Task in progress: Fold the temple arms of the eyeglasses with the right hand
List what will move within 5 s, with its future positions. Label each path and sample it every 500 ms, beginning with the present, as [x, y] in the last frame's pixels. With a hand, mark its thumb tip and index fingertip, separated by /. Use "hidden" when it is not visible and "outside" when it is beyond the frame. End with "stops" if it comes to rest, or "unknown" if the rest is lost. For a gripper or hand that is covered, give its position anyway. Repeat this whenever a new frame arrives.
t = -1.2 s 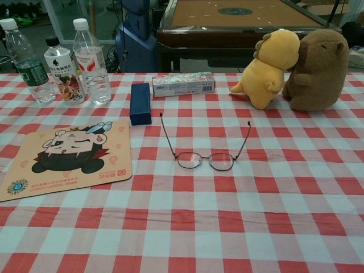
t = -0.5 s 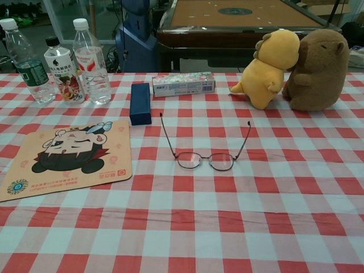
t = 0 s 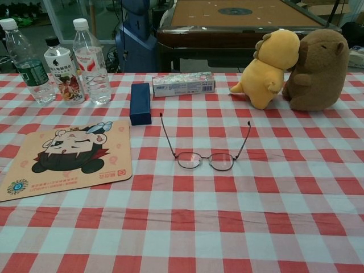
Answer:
thin metal-framed eyeglasses: [205, 150] [205, 150] [205, 150] [205, 149] [203, 149] [202, 153] [201, 157] stops
right robot hand: outside outside [317, 144]/[274, 114] [290, 145]/[249, 118] [271, 150]/[233, 123] [245, 160]/[210, 136] [231, 172]/[199, 149] [224, 177]/[192, 155] [225, 163]/[187, 141] [206, 164]/[163, 143] [196, 155]/[158, 135]

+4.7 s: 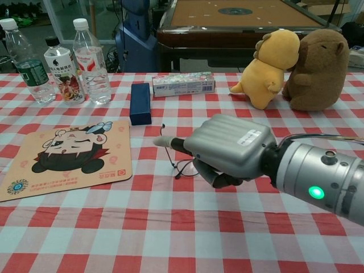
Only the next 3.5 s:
thin metal-framed eyeglasses: [200, 159] [202, 158] [205, 159] [205, 162] [205, 164] stops
right robot hand: [195, 161]/[155, 141] [197, 151]/[161, 131] [222, 153]/[189, 133] [235, 161]/[205, 142] [241, 168]/[212, 148] [250, 157]/[220, 136] [304, 120]/[272, 97] [363, 100]/[331, 73]

